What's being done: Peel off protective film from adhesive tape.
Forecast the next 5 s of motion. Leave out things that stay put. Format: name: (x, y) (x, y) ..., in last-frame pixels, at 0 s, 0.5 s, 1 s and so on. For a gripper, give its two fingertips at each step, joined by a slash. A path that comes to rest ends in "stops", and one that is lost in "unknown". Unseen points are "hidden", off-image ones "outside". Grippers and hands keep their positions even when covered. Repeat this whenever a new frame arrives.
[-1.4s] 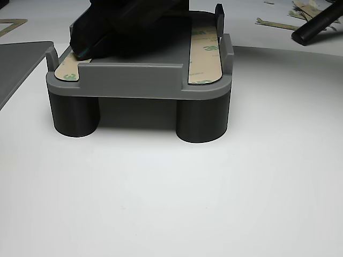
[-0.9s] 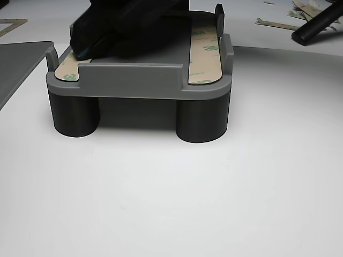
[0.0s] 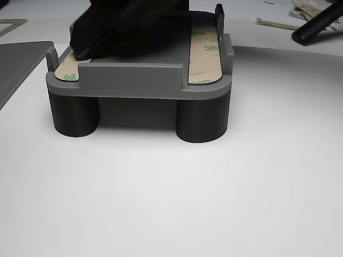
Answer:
left gripper: outside outside (1, 82)/(9, 72) (10, 85)/(19, 75) (23, 89)/(34, 79) (32, 84)/(43, 75) (41, 79)/(52, 71) (49, 76)/(60, 69) (52, 81)/(62, 73) (55, 85)/(65, 77) (56, 89)/(66, 81)

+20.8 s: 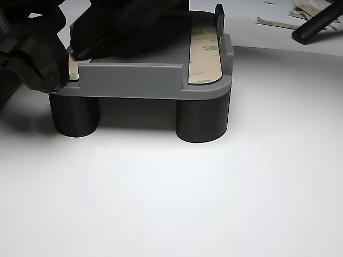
left gripper: (55, 92)/(66, 83) (54, 91)/(66, 83) (54, 90)/(66, 82) (55, 89)/(66, 81) (56, 89)/(67, 80) (56, 88)/(67, 79) (52, 87)/(64, 78) (49, 86)/(61, 78) (54, 84)/(66, 76) (60, 82)/(70, 74) (61, 80)/(72, 72)

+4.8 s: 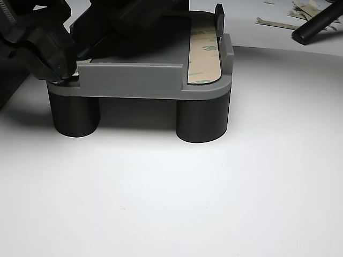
left gripper: (63, 81)/(73, 72) (59, 79)/(70, 71) (56, 77)/(67, 69) (54, 76)/(65, 68) (56, 76)/(67, 68) (57, 77)/(68, 69) (58, 77)/(69, 69) (53, 79)/(65, 71) (56, 79)/(66, 71) (59, 78)/(70, 70) (63, 76)/(73, 69)

